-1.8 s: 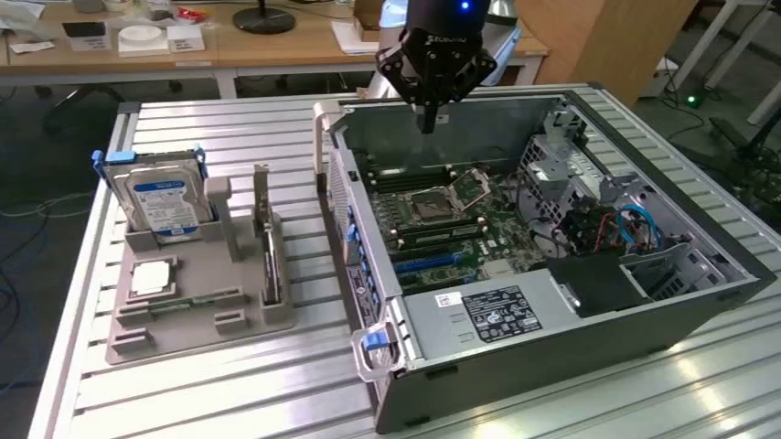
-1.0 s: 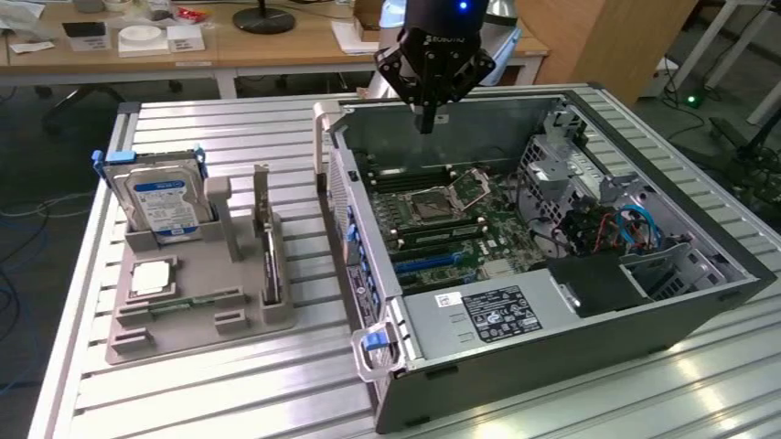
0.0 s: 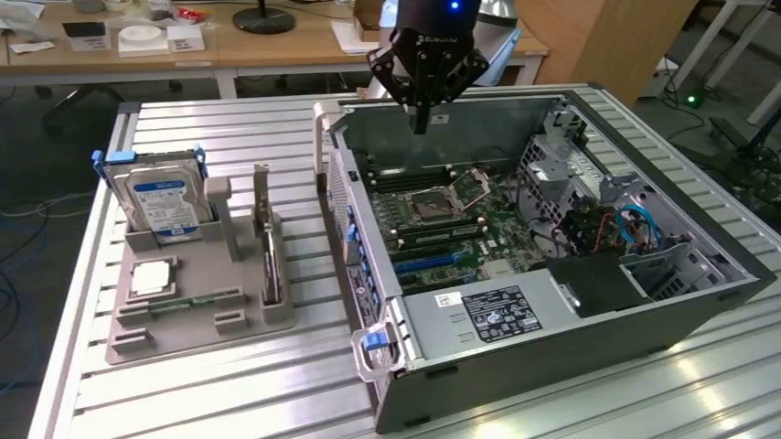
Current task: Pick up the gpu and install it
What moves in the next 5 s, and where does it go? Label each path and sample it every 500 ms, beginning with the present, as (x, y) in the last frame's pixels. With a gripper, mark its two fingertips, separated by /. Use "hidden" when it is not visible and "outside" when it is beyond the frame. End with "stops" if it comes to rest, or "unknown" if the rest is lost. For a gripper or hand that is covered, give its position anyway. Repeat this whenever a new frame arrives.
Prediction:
gripper: (416, 130)/(416, 130) (412, 131)/(412, 131) (407, 131)/(407, 131) (396, 132)/(396, 132) (384, 133)/(384, 133) (375, 134)/(374, 134) (367, 135)/(367, 135) (360, 135)/(360, 135) (354, 136)/(354, 136) (348, 137)/(348, 137) (341, 137)/(341, 137)

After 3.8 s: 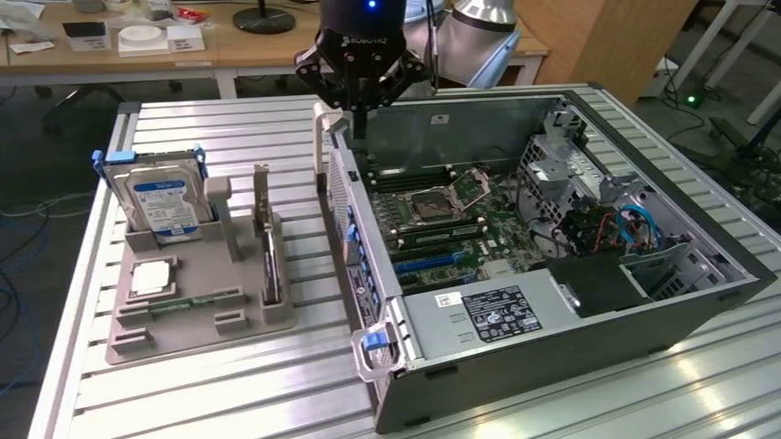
gripper: (357, 136)/(356, 136) (351, 136)/(350, 136) (344, 137)/(344, 137) (336, 138)/(336, 138) (328, 139)/(327, 139) (320, 140)/(320, 140) (313, 140)/(313, 140) (306, 141)/(305, 141) (300, 142)/(300, 142) (295, 143)/(295, 143) (291, 144)/(291, 144)

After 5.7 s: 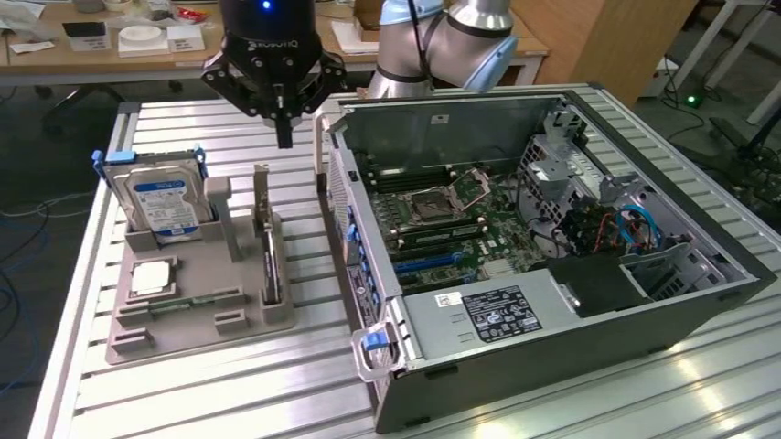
gripper: (286, 145)/(286, 145) (281, 145)/(280, 145) (273, 147)/(272, 147) (264, 148)/(263, 148) (255, 150)/(255, 150) (248, 151)/(248, 151) (246, 152)/(245, 152) (245, 152)/(245, 152) (245, 152)/(245, 152) (247, 152)/(244, 152) (256, 151)/(234, 152)

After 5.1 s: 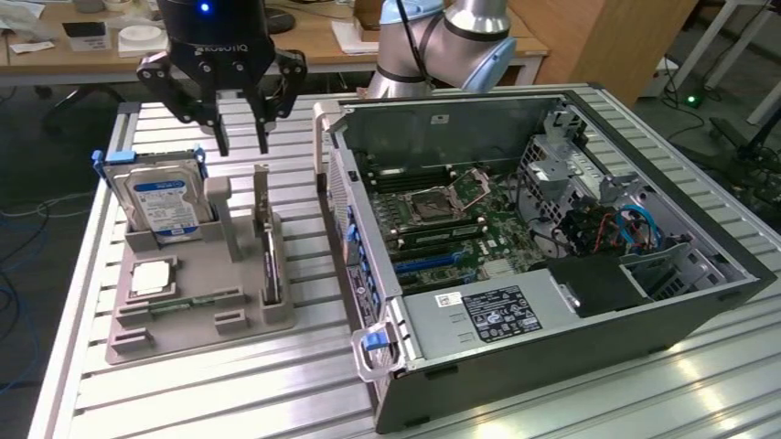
gripper: (259, 151)/(231, 152) (267, 149)/(223, 152) (267, 155)/(223, 160) (269, 168)/(225, 172) (271, 175)/(228, 180) (279, 181)/(223, 187) (282, 187)/(228, 193) (283, 193)/(230, 198) (285, 199)/(233, 204) (287, 205)/(235, 210) (288, 210)/(237, 215)

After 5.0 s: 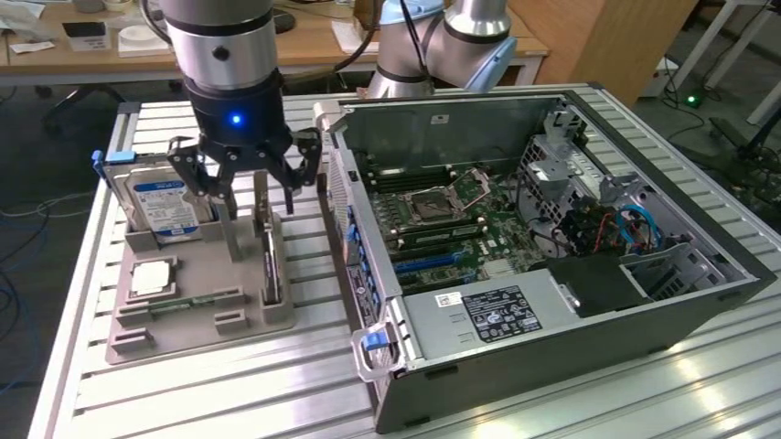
gripper: (288, 210)/(237, 215) (288, 215)/(238, 220) (288, 220)/(239, 226) (289, 225)/(240, 231) (289, 230)/(241, 236) (290, 232)/(242, 239) (289, 233)/(243, 239) (290, 238)/(244, 244) (291, 244)/(245, 251) (291, 248)/(246, 255) (292, 253)/(247, 259)

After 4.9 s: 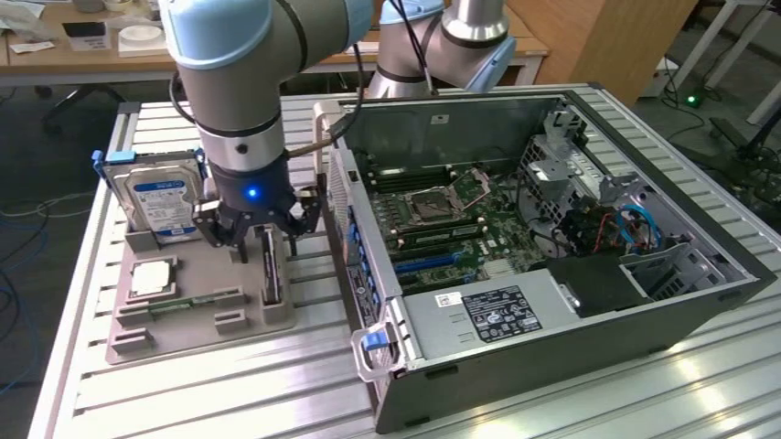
gripper: (291, 252)/(247, 259) (292, 256)/(248, 263) (292, 258)/(249, 264) (292, 258)/(249, 264) (289, 259)/(252, 265) (285, 260)/(257, 265) (282, 261)/(260, 264) stops

